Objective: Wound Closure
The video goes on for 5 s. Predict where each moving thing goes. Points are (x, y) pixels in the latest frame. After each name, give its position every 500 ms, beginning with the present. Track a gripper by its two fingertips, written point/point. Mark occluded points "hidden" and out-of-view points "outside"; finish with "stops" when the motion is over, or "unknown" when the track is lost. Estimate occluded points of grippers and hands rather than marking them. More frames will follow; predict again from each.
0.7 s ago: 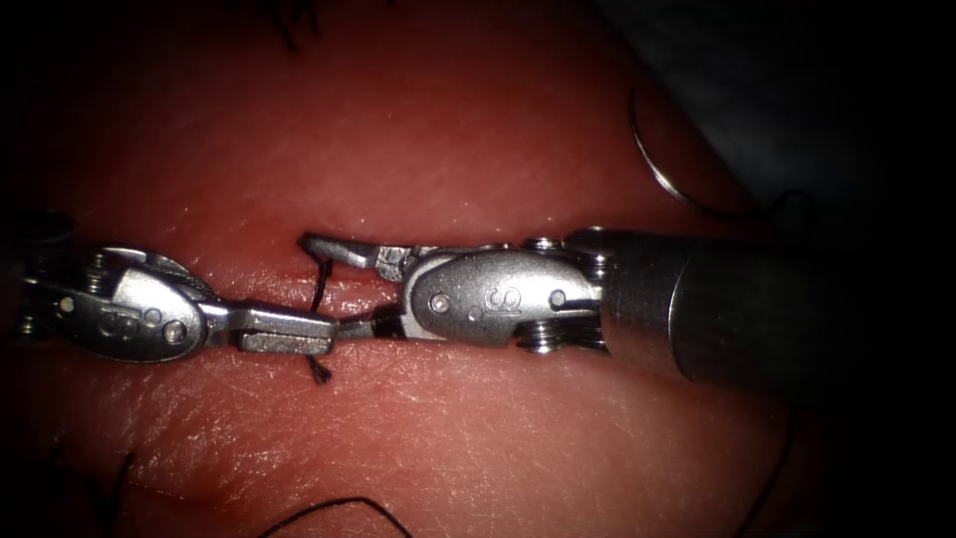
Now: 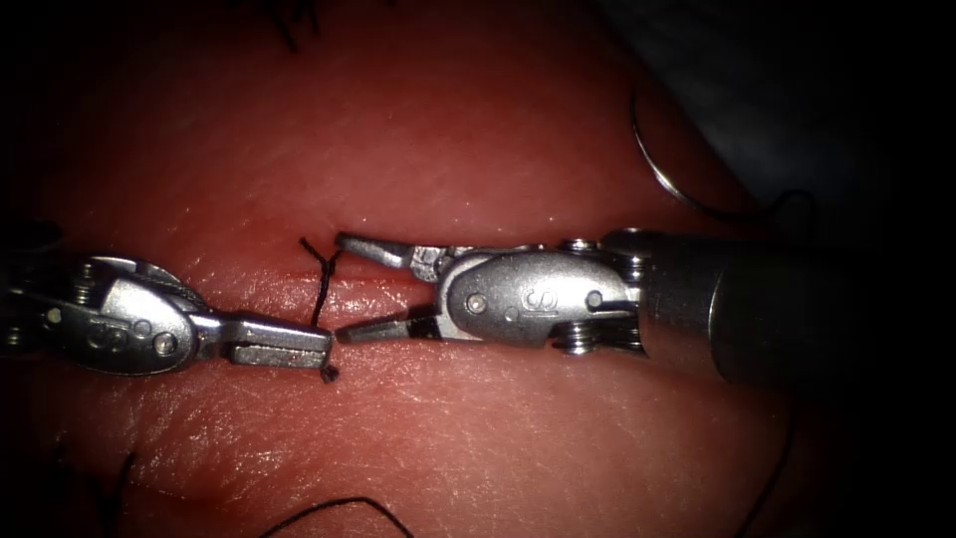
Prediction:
short black suture piece: (323, 353) (321, 353) (320, 353) (320, 353) (319, 353) (316, 344) (314, 336) (314, 334) hidden hidden hidden
left gripper: (332, 339)/(324, 359) (324, 324)/(314, 389) (321, 310)/(308, 409) (331, 311)/(317, 395) (338, 318)/(323, 384) (334, 323)/(324, 364) (330, 327)/(326, 344) stops
right gripper: (338, 239)/(338, 335) (372, 237)/(372, 333) (400, 236)/(400, 332) (400, 236)/(400, 332) (397, 238)/(398, 334) (382, 249)/(383, 345) (367, 260)/(369, 356) (316, 253)/(321, 350) (256, 249)/(264, 339) (239, 242)/(248, 331) (224, 239)/(236, 329)

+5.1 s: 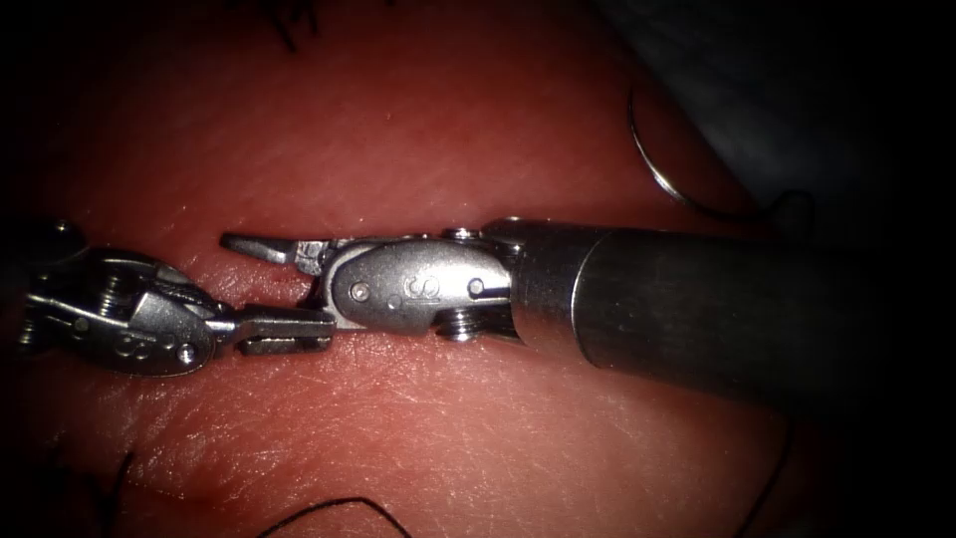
short black suture piece: hidden hidden hidden hidden hidden hidden (448, 423) (526, 468) (527, 474) (497, 473) (490, 470)
left gripper: (333, 323)/(329, 342) (334, 323)/(329, 341) (337, 326)/(332, 345) (336, 327)/(331, 348) (380, 358)/(373, 380) (434, 397)/(427, 419) (488, 436)/(481, 458) (579, 484)/(573, 505) (560, 466)/(550, 526) (500, 418)/(472, 536) (455, 397)/(434, 536)
right gripper: (221, 239)/(233, 329) (197, 240)/(209, 326) (182, 274)/(188, 309) (178, 291)/(181, 306) (254, 257)/(252, 295) (349, 212)/(341, 280) (444, 167)/(430, 266) (462, 154)/(447, 257) (440, 152)/(425, 254) (439, 154)/(423, 256) (448, 156)/(431, 261)

